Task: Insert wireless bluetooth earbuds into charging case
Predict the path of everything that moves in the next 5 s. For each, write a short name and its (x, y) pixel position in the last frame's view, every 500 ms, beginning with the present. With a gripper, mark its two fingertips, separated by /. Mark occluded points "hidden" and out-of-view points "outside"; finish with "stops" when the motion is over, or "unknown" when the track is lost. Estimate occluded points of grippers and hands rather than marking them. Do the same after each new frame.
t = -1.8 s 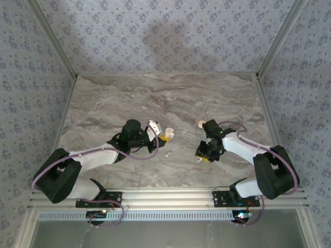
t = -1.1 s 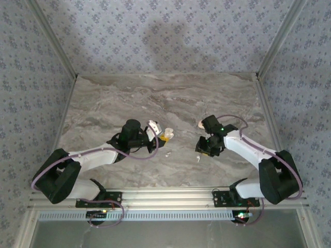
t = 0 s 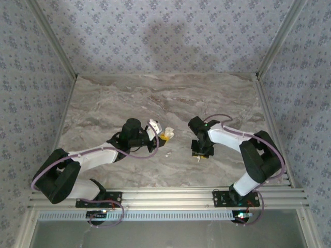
white round charging case: (169, 133) (169, 133) (172, 134) (176, 134) stops
white earbud: (199, 159) (200, 159) hidden hidden (184, 130) (182, 132) (181, 133) stops
robot's left gripper: (168, 135)/(169, 138) (168, 135)/(169, 138) (171, 136)/(172, 139) (177, 137)/(177, 140) (178, 137)/(179, 140) (179, 137)/(179, 140) (178, 137)/(179, 140) stops
robot's right gripper: (196, 155)/(201, 156) (197, 156)/(201, 156) (197, 148)/(200, 148) (196, 129)/(199, 129) (187, 127)/(189, 126) (181, 132)/(183, 131) (181, 132)/(184, 130) (180, 133)/(182, 131) stops

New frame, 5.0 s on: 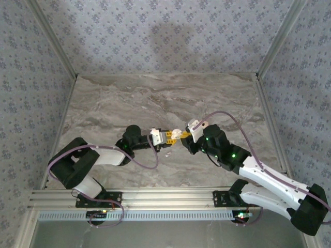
white round charging case: (176, 135) (176, 135) (176, 134) (176, 134) (176, 132) (177, 130) stops
white earbud: (179, 135) (178, 134) (177, 134) (176, 134) (177, 133) (178, 131) (178, 130) stops
robot's right gripper: (180, 136)/(182, 134) (179, 134)/(181, 132) (178, 134)/(180, 132) (177, 133)/(179, 131) (176, 134)/(180, 130) (175, 136)/(184, 127) (179, 132)/(189, 125) (180, 131)/(190, 127) stops

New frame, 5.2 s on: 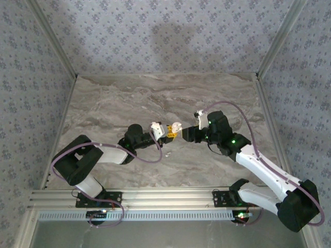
white round charging case: (176, 128) (176, 128) (169, 126) (161, 124) (152, 123) (144, 123) stops
white earbud: (179, 128) (179, 128) (172, 126) (164, 124) (154, 123) (146, 123) stops
robot's left gripper: (176, 130)/(177, 132) (176, 130)/(177, 133) (174, 127)/(175, 130) (163, 126)/(164, 128) (152, 125)/(154, 127) (144, 125)/(146, 126) stops
robot's right gripper: (182, 130)/(188, 128) (182, 129)/(189, 127) (183, 129)/(189, 128) (183, 134)/(190, 131) (177, 137)/(181, 130) (170, 147)/(171, 138) (169, 157)/(166, 149) (167, 156)/(163, 150) (168, 157)/(165, 152) stops

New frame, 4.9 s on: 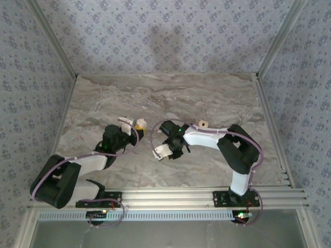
white round charging case: (141, 124) (144, 122) (153, 125) (166, 126) (173, 124) (173, 123) (173, 122) stops
white earbud: (144, 125) (147, 123) (156, 125) (169, 127) (175, 125) (175, 124) (175, 123) (175, 122) stops
white earbud: hidden hidden hidden (182, 131) (181, 122) (176, 120) stops
robot's left gripper: (142, 126)/(144, 127) (145, 125)/(147, 126) (153, 127)/(155, 129) (166, 128)/(168, 130) (173, 127)/(174, 129) (175, 126)/(176, 128) (175, 124)/(177, 126) stops
robot's right gripper: (168, 155)/(167, 153) (173, 151)/(173, 148) (176, 139)/(176, 137) (182, 131)/(183, 128) (181, 122)/(182, 120) (177, 120)/(178, 118) (175, 119)/(176, 117) (174, 120)/(176, 118) (173, 121)/(176, 118) (173, 122)/(177, 116) (175, 123)/(180, 114)

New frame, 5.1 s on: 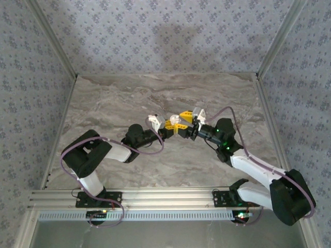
white round charging case: (175, 120) (175, 120) (175, 120) (175, 120) (175, 120) (174, 120) (174, 120) (177, 127) (179, 140) (179, 144) (181, 136)
white earbud: (177, 121) (177, 121) (177, 121) (177, 122) (176, 122) hidden hidden (178, 129) (180, 141) hidden hidden
white earbud: (176, 119) (176, 119) (176, 119) (176, 120) (176, 120) (175, 120) hidden (177, 127) (179, 139) hidden hidden
robot's left gripper: (175, 123)/(177, 125) (175, 123)/(177, 125) (176, 123)/(177, 125) (176, 123)/(177, 125) (175, 123)/(177, 126) (175, 123)/(177, 126) (176, 123)/(177, 125) (178, 129)/(179, 132) (178, 141)/(178, 144) (176, 146)/(176, 149) (176, 145)/(177, 148)
robot's right gripper: (175, 123)/(181, 114) (184, 117)/(187, 115) (181, 118)/(183, 118) (179, 119)/(180, 119) (178, 121)/(178, 121) (175, 120)/(176, 120) (174, 121)/(175, 121) (182, 119)/(187, 114) (186, 137)/(192, 121) (181, 148)/(182, 131) (179, 153)/(178, 139)

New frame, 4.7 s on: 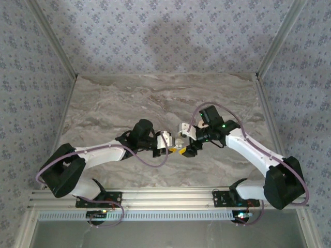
white round charging case: (179, 144) (182, 131) (185, 119) (189, 110) (193, 117) (195, 123) stops
robot's left gripper: (176, 145)/(176, 148) (176, 145)/(177, 148) (177, 132)/(178, 135) (188, 111)/(190, 111) (192, 119)/(194, 119) (196, 125)/(198, 124) (192, 126)/(198, 123) (175, 115)/(183, 114) (107, 112)/(126, 109) (98, 121)/(116, 122) (89, 120)/(107, 117)
robot's right gripper: (179, 151)/(179, 135) (181, 153)/(180, 141) (189, 138)/(196, 130) (215, 115)/(225, 118) (218, 116)/(227, 120) (217, 117)/(226, 121) (216, 117)/(225, 121) (217, 117)/(227, 120) (223, 123)/(241, 126) (224, 120)/(243, 120) (218, 120)/(236, 119)

